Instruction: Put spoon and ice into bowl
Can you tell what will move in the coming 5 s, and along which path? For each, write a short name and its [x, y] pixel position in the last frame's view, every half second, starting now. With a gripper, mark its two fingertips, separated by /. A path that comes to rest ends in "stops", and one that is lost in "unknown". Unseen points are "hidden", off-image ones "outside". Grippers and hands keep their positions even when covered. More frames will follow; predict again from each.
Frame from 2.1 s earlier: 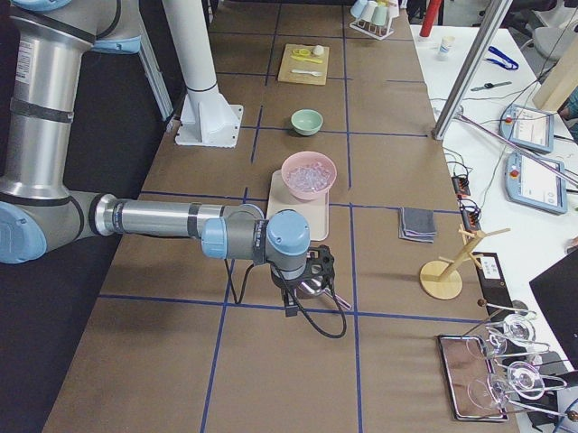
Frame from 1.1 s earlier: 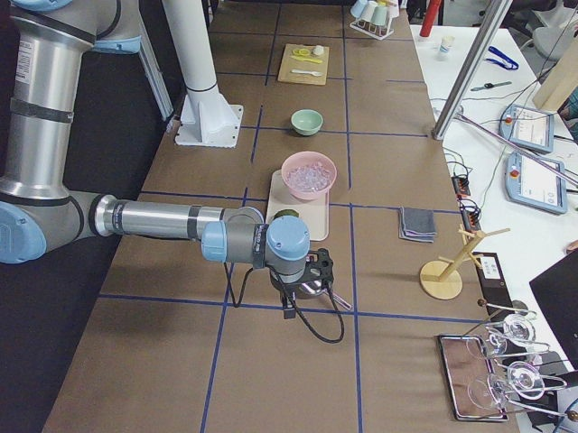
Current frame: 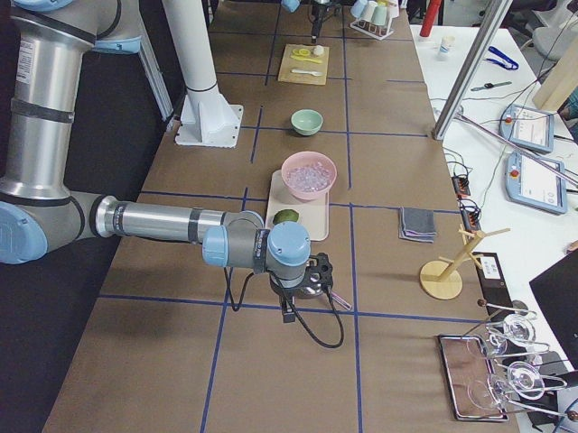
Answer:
white plastic spoon: [307, 72] [307, 72] [307, 72] [307, 72] [307, 72] [307, 72] [308, 75] [308, 84] [302, 100] [296, 117] [298, 119]
robot's left gripper: [314, 38]/[311, 43] [310, 62]/[307, 70] [308, 68]/[305, 74] [307, 70]/[305, 74] [306, 71]/[304, 76] [306, 73]/[305, 75] [306, 74]/[305, 75] [306, 85]/[306, 86] [297, 109]/[296, 110] [296, 114]/[295, 117] [304, 99]/[304, 105]
robot's right gripper: [282, 282]/[287, 314] [283, 278]/[288, 309] [285, 275]/[291, 306] [285, 275]/[291, 306] [284, 277]/[290, 308] [284, 279]/[290, 310] [284, 279]/[290, 309] [284, 276]/[290, 307] [285, 271]/[291, 302] [285, 269]/[290, 300] [296, 251]/[298, 281]

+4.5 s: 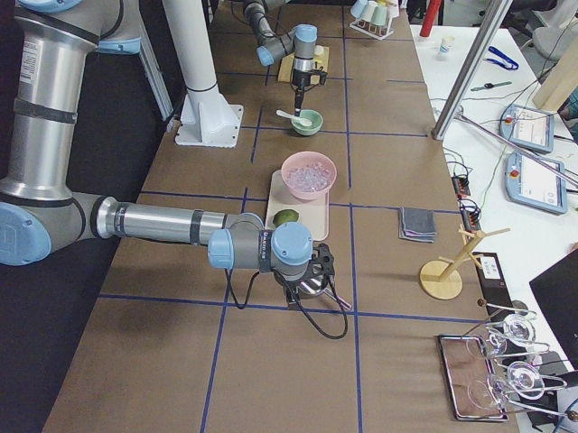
clear ice cube: [306, 179] hidden hidden hidden [306, 179] [306, 179] [306, 179] [306, 179] [307, 176] [307, 156] [305, 122]
robot's left gripper: [297, 114]/[296, 117] [305, 98]/[304, 103] [307, 75]/[307, 78] [306, 69]/[307, 72] [306, 69]/[306, 73] [305, 70]/[306, 74] [305, 70]/[306, 73] [305, 69]/[306, 72] [306, 68]/[306, 72] [303, 63]/[304, 66] [302, 60]/[303, 64]
robot's right gripper: [285, 269]/[291, 300] [297, 249]/[299, 279] [320, 205]/[318, 231] [328, 161]/[321, 183] [319, 152]/[309, 170] [313, 161]/[303, 177] [313, 166]/[303, 180] [313, 169]/[306, 181] [312, 172]/[307, 180] [310, 158]/[307, 163] [310, 116]/[307, 121]

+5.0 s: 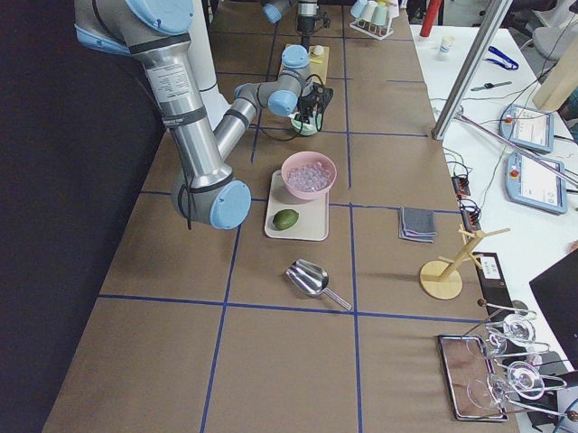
robot's left gripper: [302, 60]/[303, 64] [301, 60]/[302, 64] [302, 60]/[303, 64] [310, 50]/[308, 55] [318, 29]/[314, 36] [320, 14]/[314, 22] [319, 5]/[314, 12] [318, 6]/[314, 12] stops
robot's right gripper: [310, 118]/[307, 123] [310, 106]/[307, 111] [313, 103]/[304, 116] [326, 119]/[315, 137] [329, 162]/[323, 185] [324, 205]/[324, 231] [312, 236]/[316, 265] [305, 247]/[311, 276] stops

